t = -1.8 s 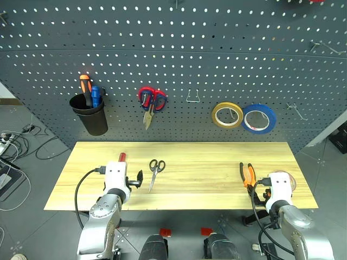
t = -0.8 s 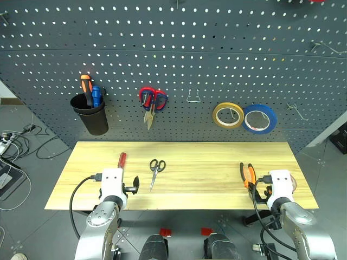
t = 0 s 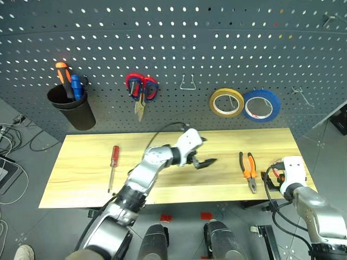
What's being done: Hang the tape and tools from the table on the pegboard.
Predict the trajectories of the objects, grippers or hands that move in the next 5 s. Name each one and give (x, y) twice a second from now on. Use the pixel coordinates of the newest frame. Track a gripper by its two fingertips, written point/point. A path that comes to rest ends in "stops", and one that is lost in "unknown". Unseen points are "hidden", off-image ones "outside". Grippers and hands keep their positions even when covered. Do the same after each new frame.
red tape roll: (283, 170) (281, 159) (284, 156) (286, 154) hidden (296, 146) (296, 128) (296, 109) (289, 102) (289, 100) (296, 98)
orange and black pliers: (249, 171) (247, 162) (249, 159) (250, 157) (252, 158) (250, 158) (245, 162) (241, 165) (240, 166) (241, 166) (244, 164)
small black-handled scissors: (152, 163) (145, 159) (145, 156) (145, 154) (146, 153) (145, 156) (144, 162) (144, 168) (143, 170) (144, 168) (146, 164)
red-handled screwdriver: (113, 165) (105, 161) (103, 158) (102, 155) (104, 154) (104, 157) (104, 165) (104, 172) (104, 174) (105, 172) (107, 167)
left gripper: (207, 140)/(217, 159) (237, 148)/(243, 171) (241, 148)/(246, 172) (244, 146)/(250, 170) (246, 144)/(251, 168) (248, 136)/(255, 161) (249, 129)/(259, 153) (251, 123)/(264, 145) (245, 126)/(258, 147) (228, 139)/(240, 160) (211, 151)/(222, 171)
right gripper: (261, 172)/(293, 171) (266, 164)/(294, 163) (264, 158)/(291, 158) (270, 155)/(288, 156) (281, 158)/(289, 158) (285, 149)/(289, 149) (283, 131)/(288, 131) (281, 112)/(286, 112) (272, 116)/(287, 114) (262, 139)/(285, 137) (247, 155)/(274, 154)

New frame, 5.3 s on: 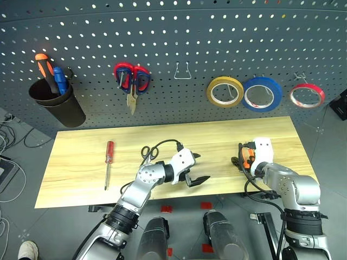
red tape roll: (307, 96) (310, 93) (317, 92) (318, 91) (313, 91) (312, 91) (314, 91) (321, 94) (315, 99) (311, 109) (308, 118)
orange and black pliers: (248, 161) (250, 159) (255, 159) (258, 159) (258, 157) (255, 151) (253, 150) (252, 161) (248, 153) (230, 115) (214, 80)
small black-handled scissors: (148, 159) (147, 157) (148, 155) (148, 155) (148, 154) (147, 154) (148, 153) (151, 153) (153, 155) (156, 162) (158, 167)
red-handled screwdriver: (108, 161) (107, 158) (108, 156) (108, 156) (107, 155) (106, 155) (106, 154) (110, 152) (113, 154) (118, 160) (122, 166)
left gripper: (201, 156)/(210, 177) (199, 156)/(209, 176) (199, 153)/(209, 173) (198, 151)/(208, 171) (197, 150)/(208, 169) (196, 150)/(207, 169) (196, 150)/(207, 169) (197, 151)/(209, 170) (196, 148)/(210, 168) (177, 136)/(196, 152) (161, 123)/(184, 134)
right gripper: (233, 160)/(259, 159) (239, 153)/(260, 153) (243, 154)/(263, 154) (249, 159)/(268, 158) (249, 161)/(267, 158) (249, 156)/(264, 152) (249, 155)/(262, 150) (250, 168)/(261, 161) (244, 161)/(257, 153) (222, 124)/(238, 117) (202, 89)/(221, 83)

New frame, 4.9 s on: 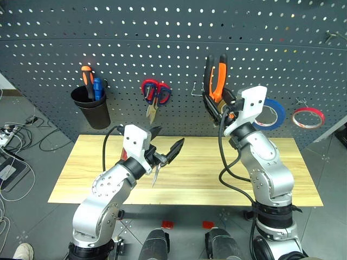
red tape roll: (308, 118) (307, 119) (307, 119) (309, 117) (304, 115) (306, 116) (310, 113) (316, 107) (323, 100) (329, 96) (333, 95)
orange and black pliers: (216, 85) (207, 57) (197, 55) (202, 68) (202, 76) (203, 77) (203, 73) (205, 62) (207, 51) (207, 44) (207, 42)
small black-handled scissors: (158, 167) (159, 168) (159, 168) (159, 165) (159, 164) (159, 164) (158, 162) (157, 157) (156, 152) (155, 149) (153, 149)
red-handled screwdriver: (122, 166) hidden hidden hidden hidden hidden (122, 159) (120, 154) (118, 149) (115, 146) (115, 146)
left gripper: (162, 127)/(184, 138) (157, 110)/(182, 116) (163, 106)/(188, 113) (166, 106)/(190, 114) (166, 106)/(191, 113) (164, 110)/(189, 118) (158, 125)/(183, 131) (148, 140)/(173, 146) (139, 155)/(164, 161) (140, 154)/(156, 158) (147, 155)/(151, 157)
right gripper: (204, 94)/(223, 88) (195, 66)/(216, 61) (185, 64)/(207, 59) (192, 77)/(210, 70) (189, 79)/(214, 69) (191, 90)/(215, 77) (189, 111)/(210, 96) (188, 138)/(204, 120) (187, 166)/(197, 143) (188, 171)/(197, 147) (187, 166)/(196, 143)

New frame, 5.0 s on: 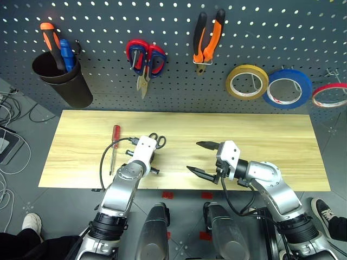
red tape roll: (333, 95) (331, 101) (317, 116) (305, 125) (298, 128) (297, 129) (297, 129) (296, 129) (298, 125) (316, 112) (331, 99)
orange and black pliers: (207, 42) (209, 50) (208, 74) (205, 87) (202, 93) (202, 95) (201, 95) (201, 95) (201, 90) (205, 69) (208, 46)
small black-handled scissors: (153, 149) (154, 150) (157, 126) (158, 111) (158, 111) (153, 114) (153, 116) (157, 110) (157, 107) (150, 88) (142, 71)
red-handled screwdriver: (115, 146) (118, 147) (120, 156) hidden hidden hidden hidden hidden hidden (121, 155) (115, 146)
left gripper: (147, 155)/(151, 157) (149, 153)/(152, 155) (150, 131)/(153, 133) (151, 116)/(155, 119) (151, 118)/(155, 120) (147, 120)/(151, 122) (147, 122)/(151, 123) (142, 120)/(157, 127) (126, 135)/(154, 140) (98, 142)/(129, 144) (95, 138)/(122, 140)
right gripper: (187, 166)/(196, 143) (191, 162)/(201, 139) (196, 151)/(210, 129) (200, 140)/(213, 114) (200, 138)/(215, 115) (200, 136)/(216, 115) (202, 136)/(218, 115) (202, 135)/(218, 115) (203, 142)/(218, 121) (184, 149)/(198, 128) (177, 151)/(191, 128)

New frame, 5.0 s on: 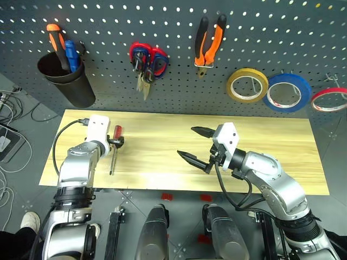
red tape roll: (331, 99) (332, 96) (334, 95) (336, 94) (315, 108) (315, 122) (314, 128) (312, 127) (309, 126) (306, 125) (306, 125)
orange and black pliers: (208, 46) (209, 40) (209, 37) (209, 35) (205, 63) (211, 78) (213, 85) (211, 85) (210, 85) stops
small black-handled scissors: (142, 71) (141, 68) (140, 67) (139, 66) (150, 85) (160, 96) (164, 100) (163, 100) (162, 100) stops
red-handled screwdriver: (115, 146) (116, 145) (118, 146) (120, 146) (131, 141) (115, 97) (104, 61) (99, 45) (97, 49) (95, 52) (95, 73)
left gripper: (95, 138)/(122, 140) (105, 136)/(125, 138) (112, 136)/(125, 138) (119, 136)/(126, 138) (132, 131)/(139, 132) (113, 88)/(122, 89) (101, 51)/(111, 53) (95, 36)/(105, 37) (93, 40)/(103, 40) (90, 44)/(100, 43) (88, 65)/(99, 64)
right gripper: (177, 151)/(191, 128) (179, 147)/(193, 126) (182, 144)/(196, 123) (185, 140)/(200, 120) (195, 140)/(210, 120) (192, 126)/(209, 105) (187, 117)/(206, 96) (184, 114)/(203, 94) (184, 115)/(204, 95) (185, 116)/(205, 97) (186, 118)/(205, 99)

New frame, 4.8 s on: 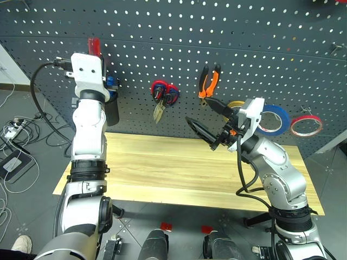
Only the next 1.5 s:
red-handled screwdriver: (96, 64) (93, 85) (101, 88) (109, 90)
left gripper: (91, 56)/(101, 56) (85, 77)/(96, 76) (68, 77)/(111, 76) (97, 92)/(144, 92)
right gripper: (185, 116)/(205, 97) (188, 120)/(206, 101) (188, 120)/(206, 101) (207, 127)/(227, 111)

